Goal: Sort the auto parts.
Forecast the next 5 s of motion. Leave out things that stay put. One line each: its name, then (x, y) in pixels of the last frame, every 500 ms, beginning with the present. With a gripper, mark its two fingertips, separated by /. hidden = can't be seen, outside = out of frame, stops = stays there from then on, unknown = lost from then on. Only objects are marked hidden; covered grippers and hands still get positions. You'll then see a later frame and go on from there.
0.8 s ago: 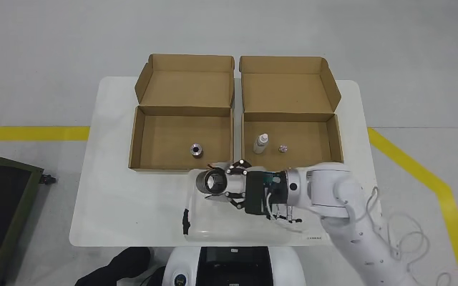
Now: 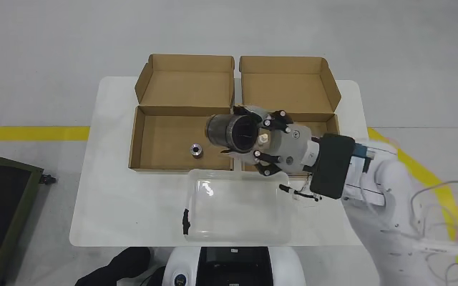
dark hollow metal cylinder: (232, 132) (251, 116) (232, 127) (214, 141) (209, 142) (210, 145) (213, 147) (216, 148) stops
robot's right gripper: (224, 151)/(235, 112) (243, 137)/(259, 92) (227, 141)/(239, 103) (202, 158)/(207, 132) (203, 153)/(207, 132) (204, 154)/(208, 135) (205, 154)/(209, 136) (206, 156)/(210, 139) (205, 162)/(212, 129) (198, 158)/(211, 110) (230, 152)/(256, 104)

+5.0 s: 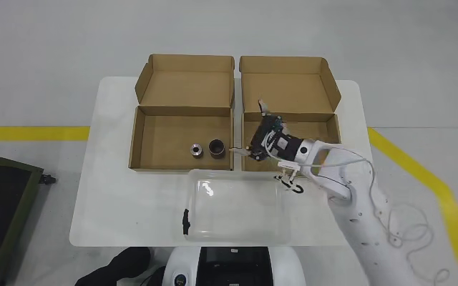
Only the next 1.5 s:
robot's right gripper: (230, 152)/(256, 104) (275, 154)/(315, 117) (303, 168)/(348, 138) (321, 175)/(369, 148)

